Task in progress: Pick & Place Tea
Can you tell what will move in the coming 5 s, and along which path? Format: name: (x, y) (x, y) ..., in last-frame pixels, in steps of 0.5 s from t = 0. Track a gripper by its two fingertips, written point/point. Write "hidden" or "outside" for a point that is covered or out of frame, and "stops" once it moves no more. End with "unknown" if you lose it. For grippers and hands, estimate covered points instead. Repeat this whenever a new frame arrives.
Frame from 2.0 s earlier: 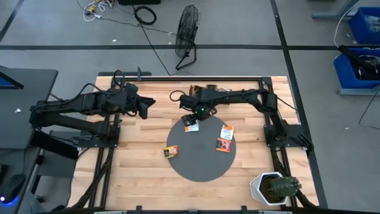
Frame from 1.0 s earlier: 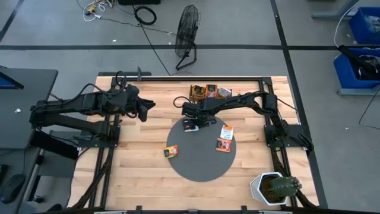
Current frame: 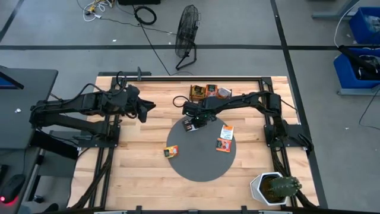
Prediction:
white and orange tea packet: (191, 125) (182, 122) (178, 108) (178, 114) (177, 114) (176, 114) (182, 109) (183, 109) (183, 107) (183, 106) (197, 94)
robot's left gripper: (154, 103)/(156, 105) (157, 106)/(158, 108) (169, 110)/(171, 111) (173, 112)/(175, 112) (173, 112)/(174, 113) (173, 112)/(174, 113) (178, 108)/(178, 108) (180, 110)/(180, 110) (180, 107)/(180, 108) (179, 108)/(180, 108) (176, 110)/(177, 113)
robot's right gripper: (196, 127)/(196, 127) (189, 121)/(189, 121) (185, 104)/(185, 104) (186, 108)/(186, 108) (183, 110)/(183, 110) (183, 113)/(183, 113) (192, 114)/(193, 104) (189, 116)/(188, 108) (187, 111)/(186, 106) (185, 107)/(185, 106) (199, 94)/(199, 94)

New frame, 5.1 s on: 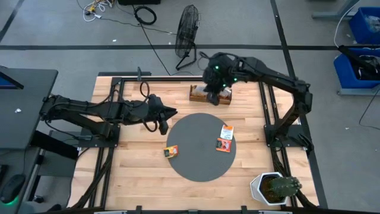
white and orange tea packet: (201, 91) (217, 91) (223, 91) stops
robot's right gripper: (204, 91)/(204, 91) (222, 89)/(222, 89) (226, 92)/(226, 92) (226, 94)/(226, 94) (228, 95)/(228, 95) (227, 92)/(230, 87) (230, 101)/(236, 96) (232, 126)/(238, 123) (230, 128)/(237, 126) (225, 128)/(232, 127) (225, 128)/(232, 126)

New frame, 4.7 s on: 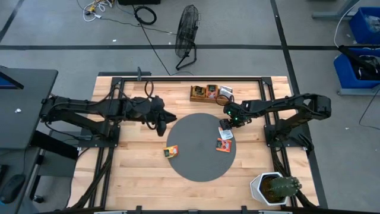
white and orange tea packet: (225, 133) (225, 133) (225, 133) (225, 133) (226, 133) (227, 131) (221, 124) (206, 105) (203, 92) stops
robot's left gripper: (176, 116)/(177, 118) (178, 114)/(179, 116) (178, 114)/(179, 116) (178, 114)/(179, 116) (178, 114)/(179, 116) (178, 114)/(179, 116) (178, 113)/(178, 116) (179, 107)/(179, 110) (177, 95)/(181, 106) (186, 90)/(191, 101) (189, 88)/(195, 99)
robot's right gripper: (225, 128)/(232, 127) (225, 128)/(232, 126) (227, 127)/(233, 126) (224, 127)/(229, 124) (225, 129)/(231, 125) (227, 127)/(227, 126) (223, 124)/(223, 124) (203, 98)/(203, 98) (202, 90)/(202, 90) (200, 88)/(200, 88) (199, 87)/(199, 87)

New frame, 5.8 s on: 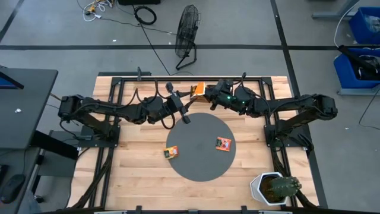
white and orange tea packet: (199, 90) (195, 97) (190, 104) (186, 111) (185, 117) (185, 123) (185, 124) (186, 123) (189, 118) (210, 95) (217, 93)
robot's left gripper: (194, 92)/(197, 98) (195, 94)/(195, 94) (192, 97)/(192, 98) (184, 114)/(184, 114) (183, 120)/(183, 120) (182, 124)/(182, 124) (182, 126)/(183, 126) (183, 128)/(183, 128) (177, 125)/(178, 127) (174, 118)/(174, 120) (176, 117)/(176, 119)
robot's right gripper: (198, 88)/(198, 88) (198, 89)/(198, 89) (194, 98)/(195, 99) (192, 105)/(193, 102) (186, 120)/(186, 113) (186, 125)/(186, 119) (189, 127)/(188, 120) (188, 125)/(188, 124) (190, 117)/(190, 117) (212, 94)/(212, 94) (222, 90)/(222, 90)

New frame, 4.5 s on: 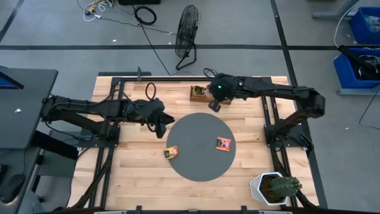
white and orange tea packet: (210, 95) (217, 93) (221, 94) (224, 94) (224, 93) stops
robot's left gripper: (174, 118)/(174, 120) (176, 117)/(176, 119) (176, 117)/(176, 119) (175, 117)/(176, 118) (175, 117)/(176, 118) (163, 127)/(165, 129) (156, 140)/(164, 140) (163, 158)/(172, 156) (164, 157)/(173, 154) (162, 153)/(170, 150) (160, 155)/(169, 152)
robot's right gripper: (212, 94)/(212, 94) (222, 90)/(222, 90) (224, 92)/(224, 92) (225, 96)/(225, 96) (225, 97)/(227, 95) (222, 91)/(226, 88) (208, 108)/(211, 104) (197, 128)/(198, 123) (193, 138)/(193, 133) (193, 141)/(193, 136) (192, 136)/(192, 131)

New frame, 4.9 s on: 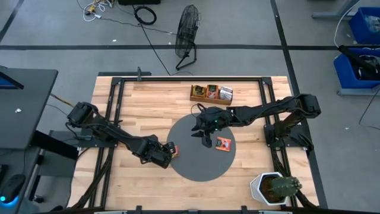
yellow and red tea packet: (172, 152) (172, 152) (172, 152) (172, 152) (172, 152) (170, 152) (169, 149) (170, 141) (173, 135) (176, 129) (176, 127)
robot's left gripper: (160, 155)/(168, 152) (161, 155)/(169, 152) (164, 156)/(172, 153) (164, 155)/(171, 152) (164, 155)/(168, 153) (163, 156)/(164, 156) (163, 150)/(163, 150) (164, 141)/(164, 141) (167, 133)/(167, 133) (170, 126)/(170, 126) (171, 124)/(171, 124)
robot's right gripper: (192, 136)/(192, 130) (191, 135)/(191, 130) (191, 135)/(192, 129) (191, 135)/(192, 130) (192, 135)/(192, 130) (192, 135)/(192, 130) (192, 132)/(192, 127) (182, 125)/(182, 120) (177, 129)/(176, 122) (175, 129)/(175, 122) (175, 126)/(175, 126)

